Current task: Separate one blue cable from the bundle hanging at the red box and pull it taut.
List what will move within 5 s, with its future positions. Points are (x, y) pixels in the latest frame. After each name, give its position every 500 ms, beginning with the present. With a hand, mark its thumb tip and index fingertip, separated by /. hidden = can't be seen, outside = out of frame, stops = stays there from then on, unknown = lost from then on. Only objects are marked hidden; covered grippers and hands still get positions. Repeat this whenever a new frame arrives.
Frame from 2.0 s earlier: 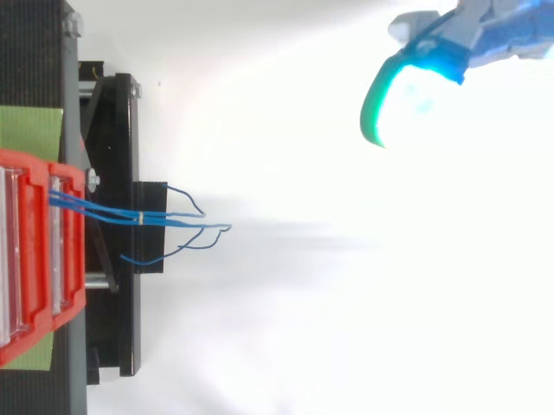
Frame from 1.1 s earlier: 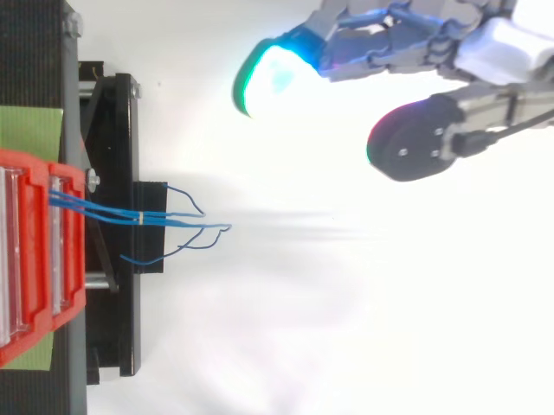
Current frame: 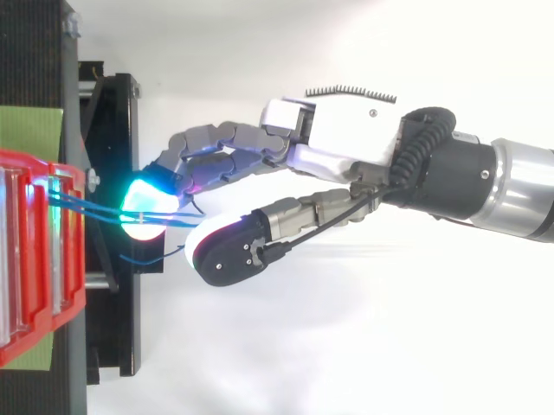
blue cable: (177, 225) (177, 224) (177, 226) (177, 228) (177, 225) (177, 219) (185, 214) (195, 214) (207, 217) (212, 218) (212, 218)
blue cable: (158, 214) (158, 214) (158, 218) (158, 220) (158, 216) (160, 211) (170, 207) (175, 207) (182, 209) (186, 211) (187, 212)
blue cable: (171, 223) (171, 222) (171, 224) (171, 227) (171, 223) (173, 218) (181, 213) (191, 214) (203, 217) (207, 218) (208, 219)
robot hand: (190, 257)/(138, 233) (190, 259)/(151, 239) (187, 278)/(143, 256) (187, 277)/(146, 263) (180, 261)/(139, 252) (167, 250)/(140, 247) (169, 245)/(154, 247) (183, 245)/(170, 244) (190, 238)/(186, 244) (200, 256)/(191, 247) (201, 258)/(194, 250)

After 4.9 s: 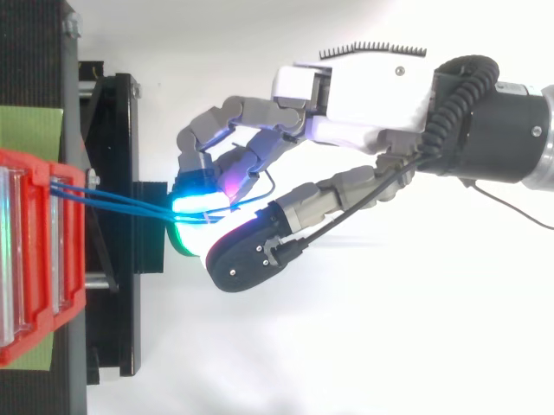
blue cable: (212, 220) (212, 209) (212, 214) (212, 218) (212, 211) (212, 216) (212, 208) (212, 207) (212, 208) (213, 206) (225, 183)
blue cable: (187, 214) (187, 207) (187, 210) (189, 213) (188, 207) (189, 210) (190, 203) (190, 203) (190, 205) (191, 204) (208, 182)
blue cable: (208, 220) (208, 211) (208, 215) (208, 221) (208, 213) (208, 220) (208, 209) (208, 212) (208, 219) (209, 219) (221, 186)
robot hand: (203, 261)/(194, 250) (196, 247)/(192, 252) (193, 237)/(192, 249) (196, 244)/(193, 246) (199, 248)/(194, 244) (194, 239)/(193, 242) (206, 258)/(195, 244) (206, 257)/(198, 244) (201, 249)/(200, 244) (200, 244)/(204, 242) (221, 216)/(228, 222)

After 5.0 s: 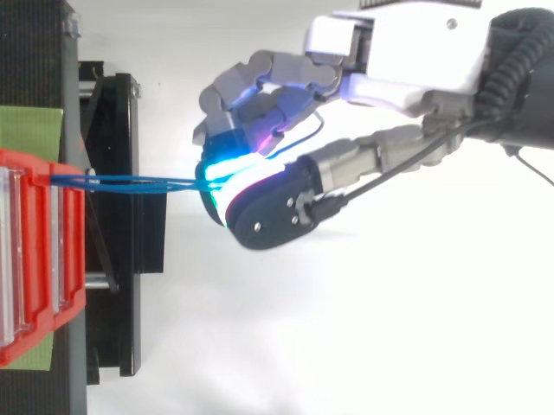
blue cable: (225, 183) (234, 158) (234, 163) (234, 161) (234, 164) (234, 156) (234, 162) (234, 166) (234, 167) (234, 164) (234, 162)
blue cable: (208, 182) (218, 155) (218, 162) (216, 158) (218, 160) stops
blue cable: (221, 186) (229, 161) (230, 178) (229, 164) (230, 173) (230, 169) (230, 171) (230, 178) (230, 188) (231, 183) (231, 170)
robot hand: (221, 216)/(228, 222) (231, 188)/(237, 189) (234, 205)/(236, 193) (223, 165)/(239, 193) (229, 196)/(235, 194) (241, 220)/(238, 195) (233, 199)/(239, 195) (229, 192)/(239, 196) (233, 205)/(239, 196) (247, 231)/(244, 197) (254, 235)/(249, 197)

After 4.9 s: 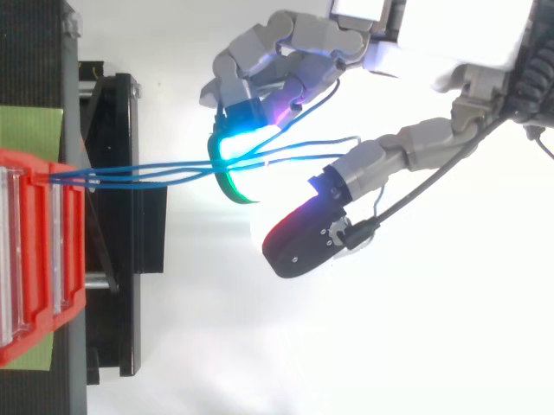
blue cable: (234, 161) (234, 164) (234, 168) (234, 163) (234, 159) (234, 161) (234, 163) (233, 163) (231, 161) (230, 154) (228, 145)
blue cable: (216, 163) (216, 163) (217, 167) (223, 182) (226, 195) (223, 195) (220, 196) (208, 203) (191, 213) (189, 220) (191, 227)
blue cable: (231, 169) (231, 170) (231, 188) (197, 221) (170, 245) (173, 232) (176, 219) (173, 214) (166, 214) stops
robot hand: (259, 249)/(249, 197) (234, 181)/(247, 197) (232, 201)/(242, 196) (245, 225)/(246, 197) (254, 240)/(248, 197) (244, 223)/(244, 197) (234, 205)/(240, 196) (233, 201)/(238, 197) (239, 207)/(237, 197) (239, 190)/(238, 189) (237, 167)/(240, 179)

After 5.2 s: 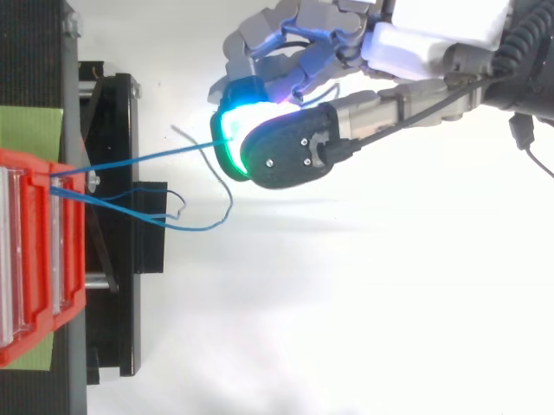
blue cable: (227, 141) (227, 141) (227, 141) (227, 149) (228, 153) (229, 156) stops
robot hand: (236, 158)/(241, 175) (231, 134)/(241, 172) (228, 134)/(239, 167) (233, 141)/(239, 165) (235, 145)/(241, 166) (235, 148)/(244, 170) (238, 146)/(247, 172) (238, 149)/(249, 173) (239, 149)/(252, 172) (240, 150)/(254, 173) (240, 152)/(256, 175)

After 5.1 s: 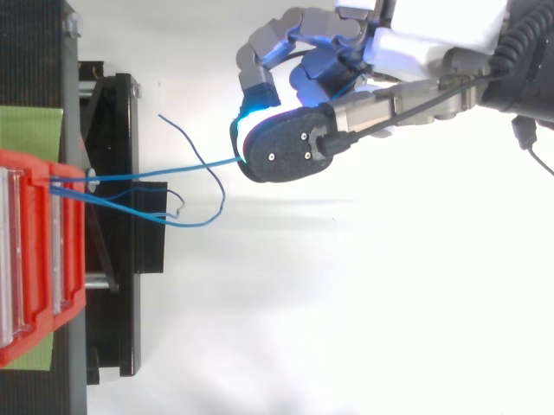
robot hand: (241, 152)/(256, 176) (244, 162)/(257, 174) (247, 172)/(258, 173) (244, 170)/(258, 171) stops

